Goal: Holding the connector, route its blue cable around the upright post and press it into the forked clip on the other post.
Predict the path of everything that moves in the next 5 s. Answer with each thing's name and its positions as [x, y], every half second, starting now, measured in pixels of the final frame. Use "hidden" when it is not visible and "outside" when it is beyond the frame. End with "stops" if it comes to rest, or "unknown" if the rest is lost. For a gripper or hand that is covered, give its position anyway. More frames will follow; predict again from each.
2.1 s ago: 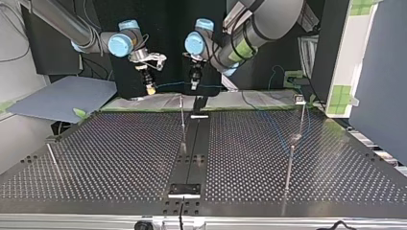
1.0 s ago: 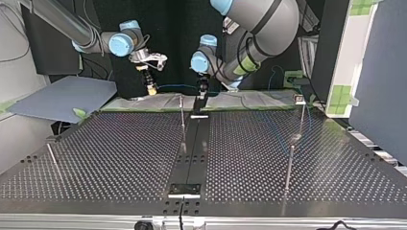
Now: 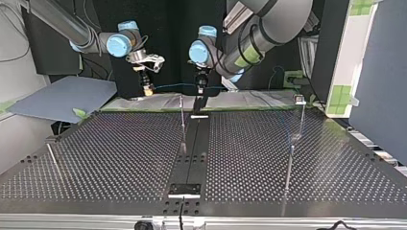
blue cable with connector: [255, 102] [253, 102] [252, 102] [250, 102] [249, 105] [249, 108] [248, 111] [247, 113] [246, 116] stops
robot's left gripper: [201, 93] [195, 89] [195, 93] [196, 97] [194, 97] [193, 99] [193, 103] [192, 108] [194, 112] [193, 111] [197, 107]
robot's right gripper: [150, 91] [146, 93] [144, 93] [141, 96] [140, 97] [140, 96] [139, 97] [136, 99] [131, 100] stops

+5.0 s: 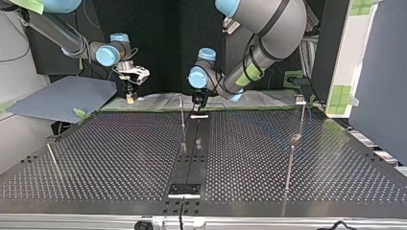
robot's left gripper: [197, 107] [197, 104] [192, 96] [188, 92] [184, 88] [185, 87] [190, 88] [190, 88] [188, 85] [192, 86] [199, 86]

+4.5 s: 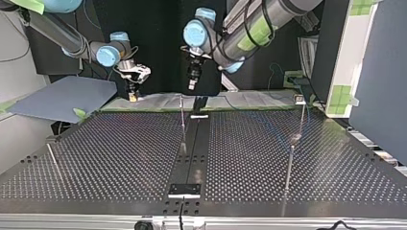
blue cable with connector: [245, 112] [245, 113] [244, 114] [243, 115] [241, 116] [239, 116] [236, 116] [235, 116] stops
robot's left gripper: [192, 86] [199, 86] [206, 83] [212, 77] [220, 66] [230, 54] [238, 40] [245, 31] stops
robot's right gripper: [135, 97] [131, 98] [131, 98] [129, 98] [126, 98] [121, 99] [117, 99] [115, 99] [112, 102] [112, 105] [111, 107]

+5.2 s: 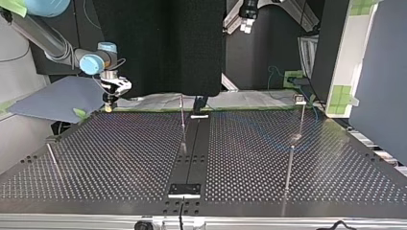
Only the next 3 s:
blue cable with connector: [232, 116] [233, 116] [238, 112] [242, 107] [241, 108] [239, 110] [234, 114]
robot's right gripper: [111, 108] [113, 109] [122, 108] [129, 108] [128, 109] [123, 112] [115, 112]

